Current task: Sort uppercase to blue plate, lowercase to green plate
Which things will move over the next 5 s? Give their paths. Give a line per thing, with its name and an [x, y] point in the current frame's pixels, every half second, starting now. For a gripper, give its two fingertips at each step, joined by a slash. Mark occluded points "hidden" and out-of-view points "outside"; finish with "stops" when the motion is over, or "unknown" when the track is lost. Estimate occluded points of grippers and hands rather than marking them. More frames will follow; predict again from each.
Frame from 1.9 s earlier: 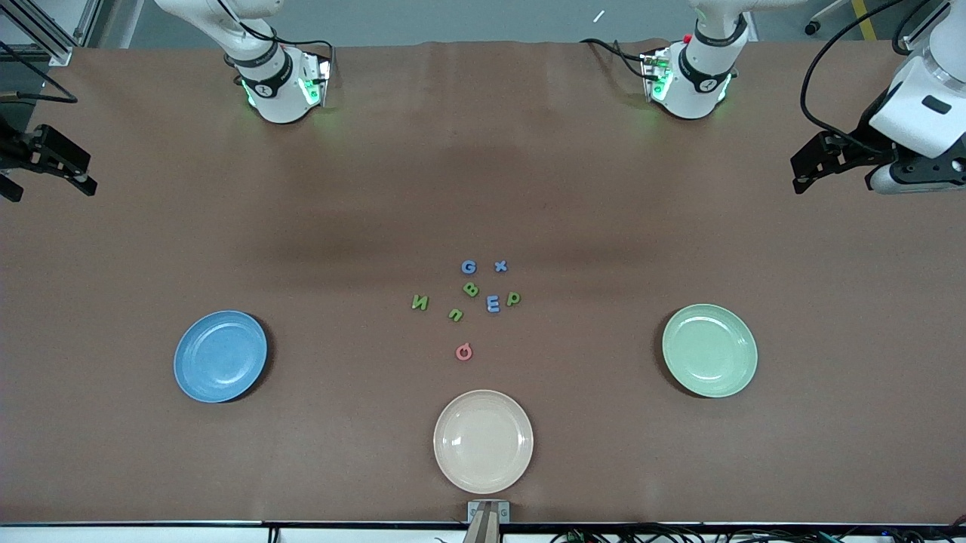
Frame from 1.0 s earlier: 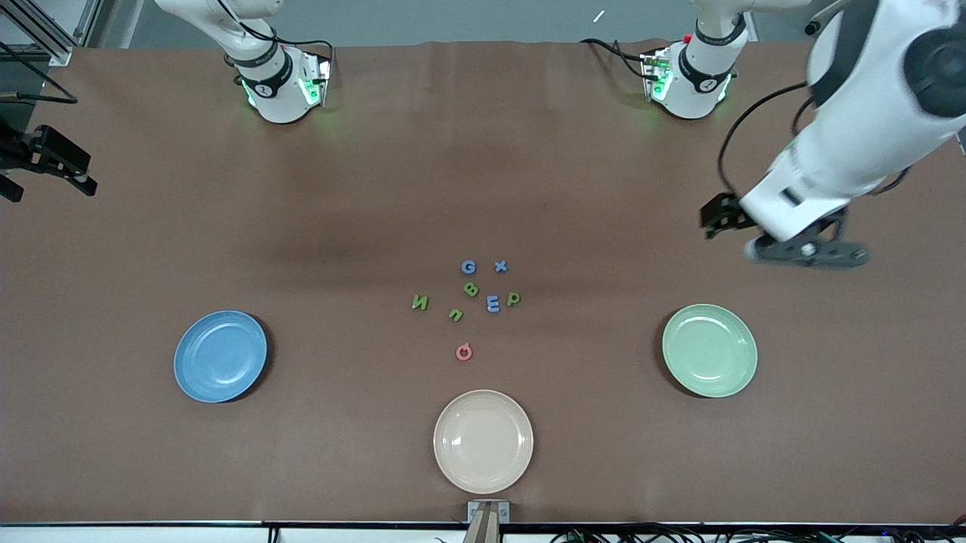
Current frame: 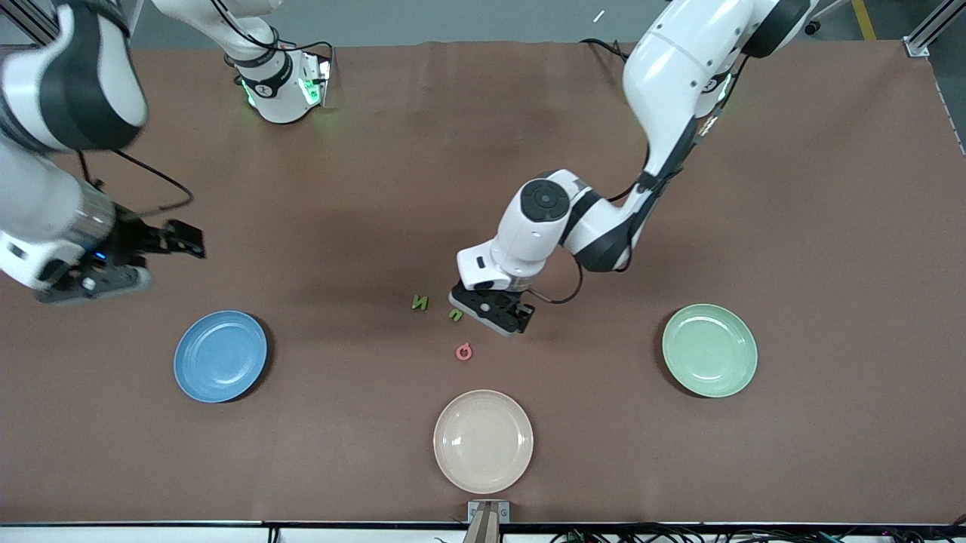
green lowercase letter u: [456, 314] [456, 314] [456, 314] [456, 314] [479, 335] hidden hidden hidden hidden [700, 348] [700, 348]
green uppercase letter N: [420, 302] [420, 302] [420, 302] [420, 302] [420, 302] [420, 302] [420, 302] [420, 302] [420, 302] [414, 308] [354, 336]
robot's left gripper: [465, 309]/[501, 332] [440, 304]/[469, 321] [444, 311]/[462, 322] [446, 313]/[458, 321] [458, 332]/[468, 337] [565, 383]/[578, 384] [671, 379]/[684, 378] [701, 356]/[713, 353] [659, 352]/[699, 346] [552, 308]/[593, 315] [497, 287]/[527, 292]
robot's right gripper: [151, 267]/[204, 255] [218, 292]/[265, 282] [269, 282]/[315, 283] [329, 284]/[373, 285] [354, 287]/[395, 289] [386, 287]/[425, 292] [400, 292]/[436, 298] [405, 295]/[433, 301] [413, 297]/[431, 300] [413, 301]/[426, 304] [351, 330]/[365, 332]

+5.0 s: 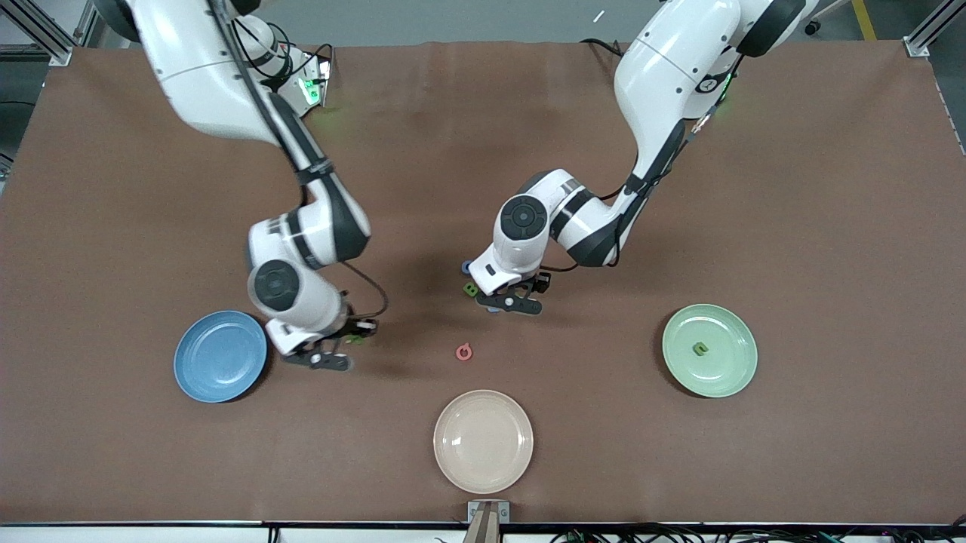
green uppercase letter N: [353, 336] [252, 345] [189, 345] hidden hidden hidden hidden hidden [213, 348] stops
robot's left gripper: [497, 287]/[527, 292] [501, 290]/[527, 295] [503, 293]/[525, 297] [510, 301]/[521, 302] [604, 331]/[616, 330] [712, 345]/[724, 342] [714, 347]/[740, 342] [662, 341]/[703, 332] [587, 314]/[622, 307] [545, 294]/[580, 284] [540, 296]/[575, 284]
robot's right gripper: [349, 331]/[363, 332] [242, 342]/[257, 340] [178, 341]/[193, 338] [184, 350]/[213, 344] [220, 357]/[258, 351] [268, 350]/[309, 348] [358, 355]/[399, 351] [422, 348]/[460, 342] [438, 359]/[475, 353] [448, 355]/[480, 348] [450, 357]/[475, 352]

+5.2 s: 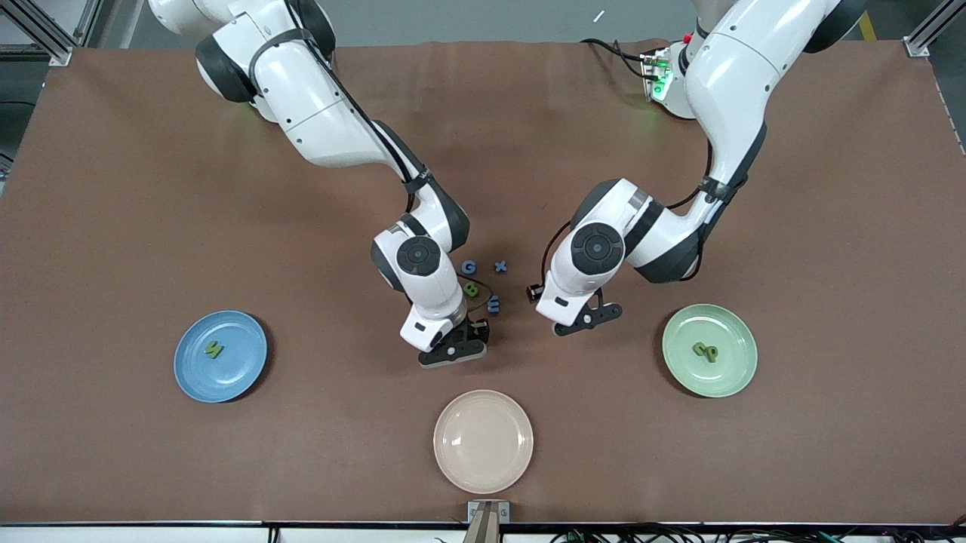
robot's left gripper: [540, 297]/[573, 286] [536, 294]/[568, 283] [535, 293]/[567, 283] [502, 286]/[533, 279] [481, 290]/[511, 287] [479, 301]/[507, 299] [480, 302]/[504, 302] [480, 304]/[502, 304] [488, 309]/[499, 309] [553, 338]/[565, 336] [666, 362]/[677, 357]
robot's right gripper: [452, 356]/[476, 351] [454, 357]/[475, 352] [456, 358]/[471, 355] [424, 376]/[440, 374] [369, 385]/[386, 383] [311, 368]/[328, 366] [245, 360]/[261, 356] [212, 360]/[229, 357] [215, 363]/[236, 358] [220, 364]/[254, 354] [279, 338]/[315, 332]

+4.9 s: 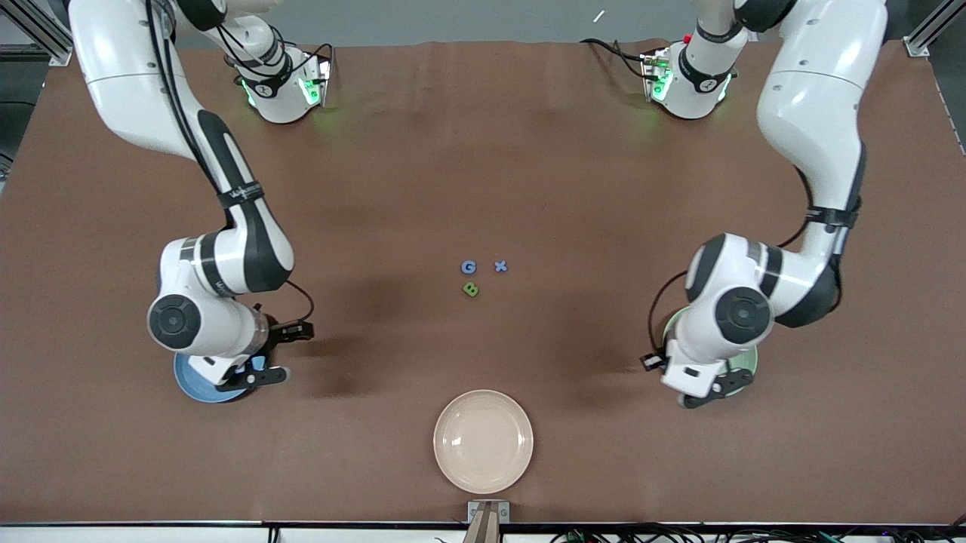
blue uppercase letter G: [468, 267] [468, 267] [468, 267] [468, 267] [468, 267] [468, 267] [466, 269] [458, 276] [391, 297] [308, 322] [225, 347]
robot's left gripper: [655, 361]/[666, 357] [708, 352]/[717, 346] [712, 349]/[727, 339] [703, 346]/[741, 323] [634, 317]/[674, 296] [576, 284]/[615, 264] [531, 275]/[568, 256] [504, 269]/[539, 254] [496, 269]/[526, 256] [492, 267]/[520, 260] [492, 267]/[518, 262]
robot's right gripper: [269, 342]/[305, 336] [347, 308]/[386, 307] [429, 269]/[466, 273] [446, 260]/[480, 265] [449, 259]/[481, 264] [453, 261]/[479, 264] [459, 263]/[473, 265] [454, 270]/[467, 272] [408, 303]/[422, 305] [313, 334]/[329, 333] [217, 349]/[233, 344]

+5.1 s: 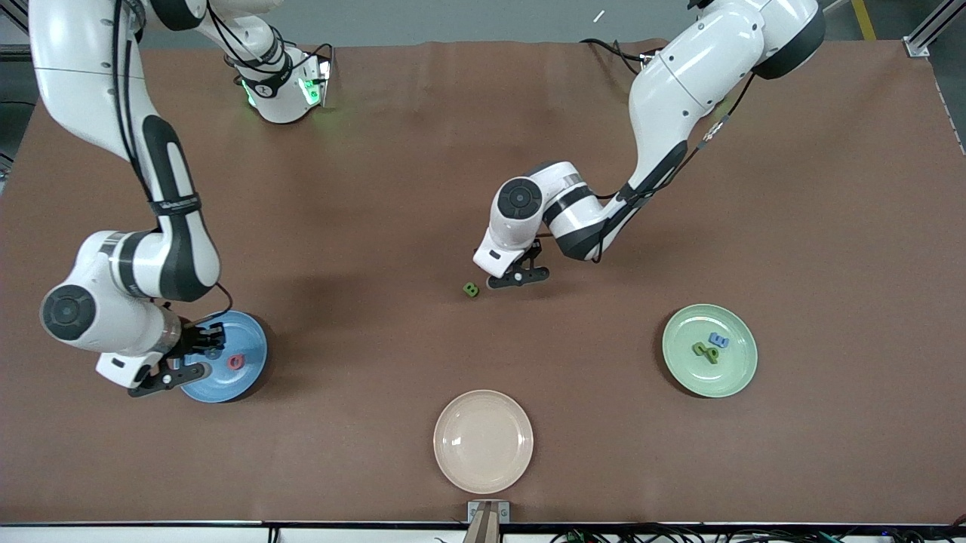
robot's left gripper: [491, 266]/[517, 261] [492, 268]/[516, 266] [495, 267]/[508, 266] [506, 279]/[517, 279] [579, 330]/[590, 327] [692, 362]/[704, 360] [697, 353]/[711, 351] [715, 351]/[764, 343] [776, 318]/[835, 305] [787, 303]/[845, 290] [793, 283]/[852, 270]
robot's right gripper: [205, 350]/[221, 345] [196, 348]/[212, 342] [205, 363]/[238, 353] [315, 347]/[350, 346] [378, 327]/[414, 320] [448, 299]/[479, 287] [456, 298]/[485, 286] [463, 299]/[481, 292] [467, 298]/[476, 295] [403, 336]/[414, 334] [268, 358]/[280, 356]

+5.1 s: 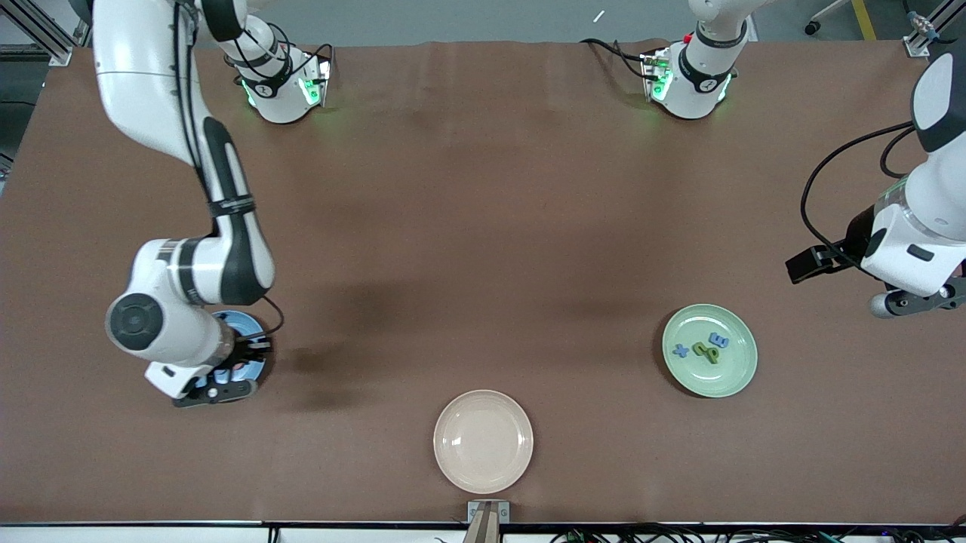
robot's left gripper: [794, 279]/[854, 265] [801, 242]/[865, 228] [791, 225]/[856, 211] [794, 198]/[860, 191] [814, 180]/[880, 174] [830, 179]/[897, 171] [831, 179]/[897, 172] [831, 181]/[897, 174] stops
robot's right gripper: [251, 359]/[262, 357] [210, 350]/[221, 347] [208, 352]/[241, 340] [176, 368]/[221, 351] [126, 335]/[179, 322] [65, 284]/[122, 278] [61, 233]/[121, 231] [66, 214]/[125, 212] [49, 211]/[111, 210] [47, 211]/[108, 210] [38, 208]/[101, 207]

